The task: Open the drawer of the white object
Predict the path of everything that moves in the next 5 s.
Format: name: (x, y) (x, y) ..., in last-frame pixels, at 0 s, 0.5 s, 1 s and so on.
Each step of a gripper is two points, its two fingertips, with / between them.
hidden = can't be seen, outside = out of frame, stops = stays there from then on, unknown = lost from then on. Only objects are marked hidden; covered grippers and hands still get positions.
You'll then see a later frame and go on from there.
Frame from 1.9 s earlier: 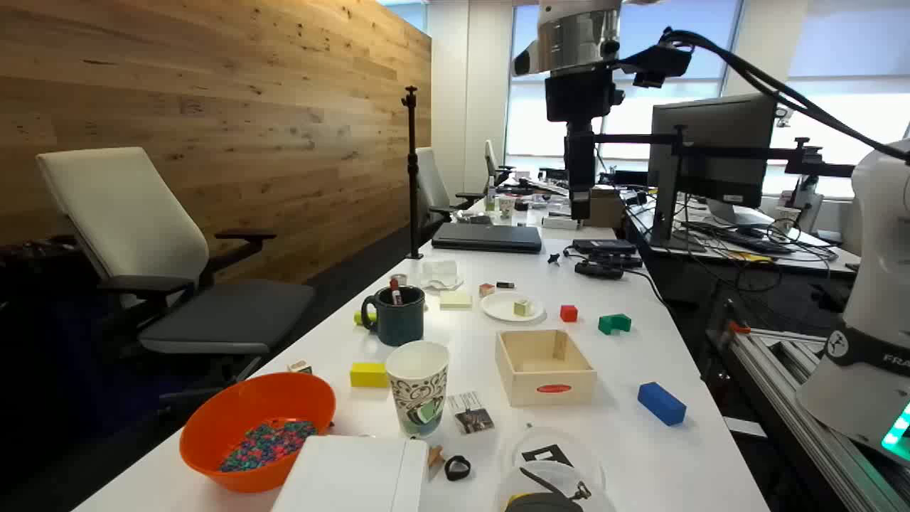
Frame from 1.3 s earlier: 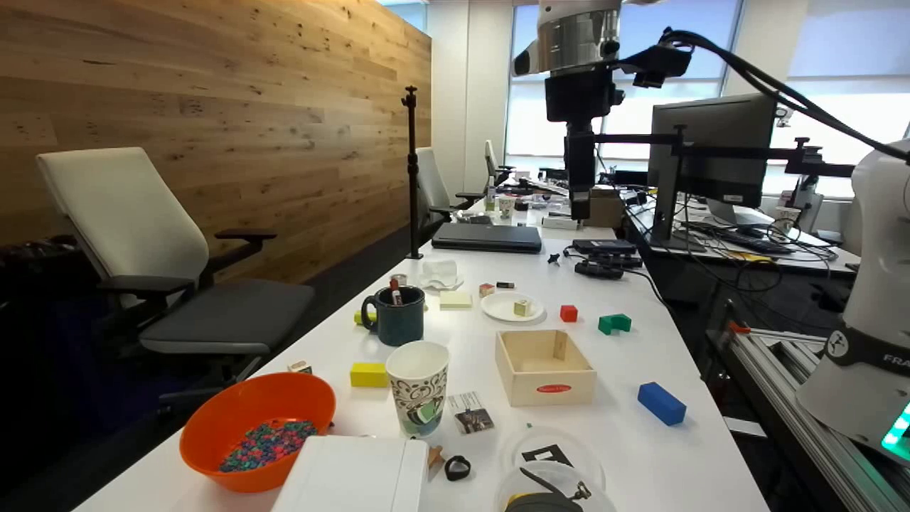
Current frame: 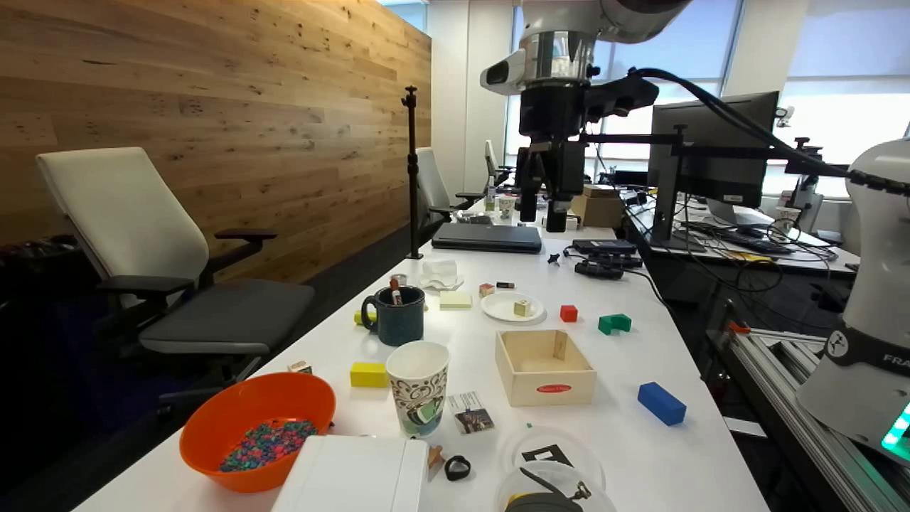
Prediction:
gripper: (528, 221)/(553, 231) (478, 244)/(475, 260) (433, 309)/(425, 337) (410, 343)/(408, 379) (408, 344)/(406, 381) (415, 349)/(414, 387) (411, 377)/(409, 406) (415, 405)/(415, 411) (414, 438)/(414, 439) (410, 440)/(410, 441) (400, 412)/(400, 413)

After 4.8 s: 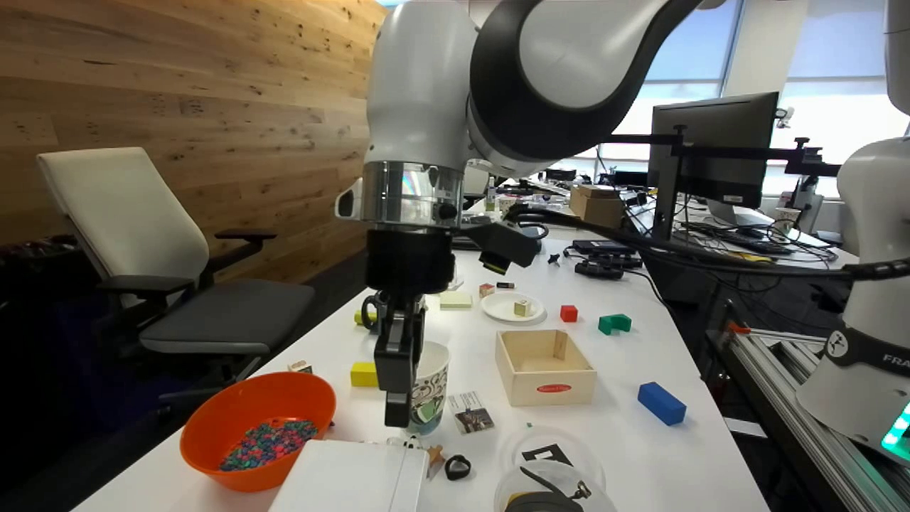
gripper: (397, 421)/(397, 421) (409, 413)/(409, 414) (426, 444)/(426, 444) (429, 490)/(429, 490) (422, 464)/(422, 465) (400, 449)/(400, 450) (384, 445)/(384, 446) (383, 446)/(383, 446) (384, 447)/(383, 447) (387, 435)/(385, 437) (394, 411)/(378, 435)

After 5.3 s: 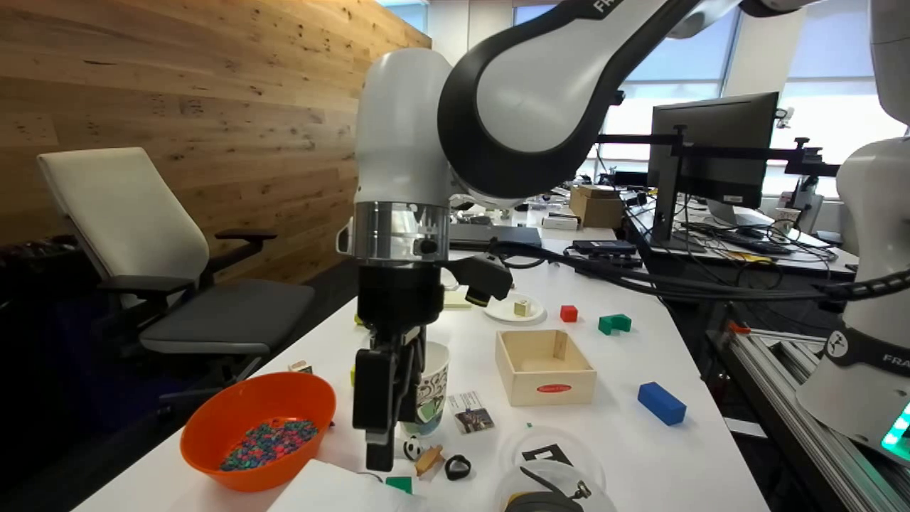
gripper: (405, 420)/(381, 463) (406, 417)/(381, 463) (409, 421)/(384, 468) (404, 425)/(374, 458) (401, 430)/(371, 460) (404, 442)/(373, 474) stops

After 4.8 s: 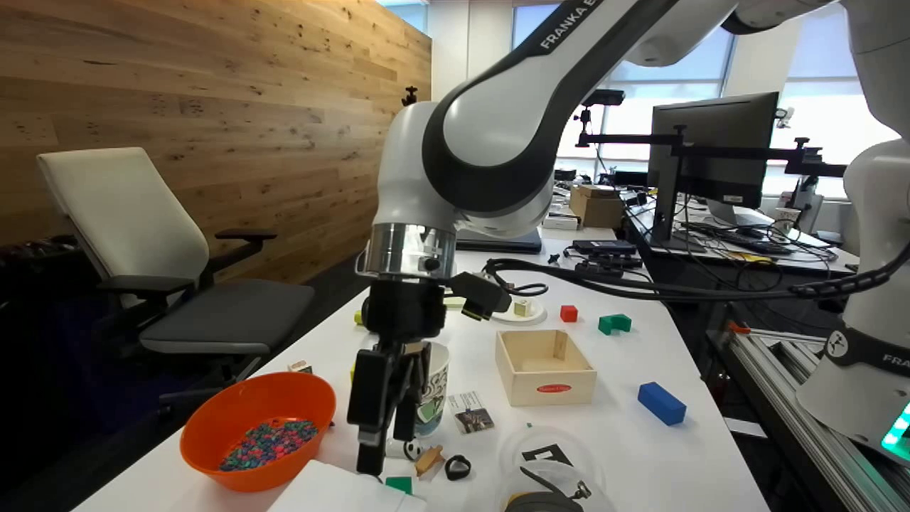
clear plastic drawer: hidden hidden (360, 502) (368, 495) (373, 489) (374, 490) (376, 487) (375, 490) (374, 492) (370, 495) (365, 499)
patterned paper cup: (418, 387) (418, 387) (418, 387) (418, 387) (418, 387) (417, 388) (415, 388) (414, 390) (413, 390) (397, 390) (380, 390)
gripper: (403, 439)/(372, 469) (403, 445)/(373, 478) (397, 461)/(377, 486) (389, 476)/(386, 479) (393, 470)/(392, 471) (411, 469)/(409, 470) (425, 483)/(424, 484) (416, 477)/(415, 478) (412, 475)/(410, 476) (415, 470)/(405, 477) (403, 410)/(378, 431)

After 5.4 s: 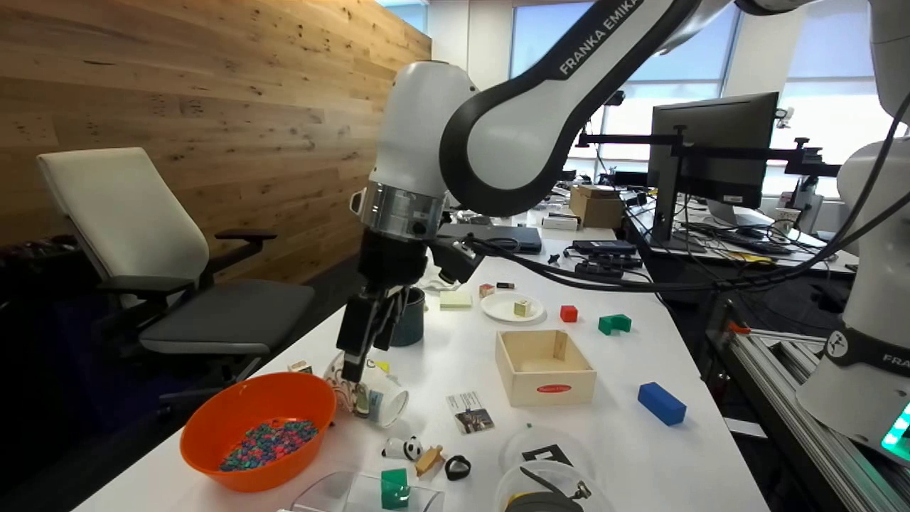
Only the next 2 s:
gripper: (380, 349)/(353, 378) (384, 330)/(360, 367) (436, 273)/(418, 304) (481, 232)/(457, 243) (506, 244)/(490, 252)

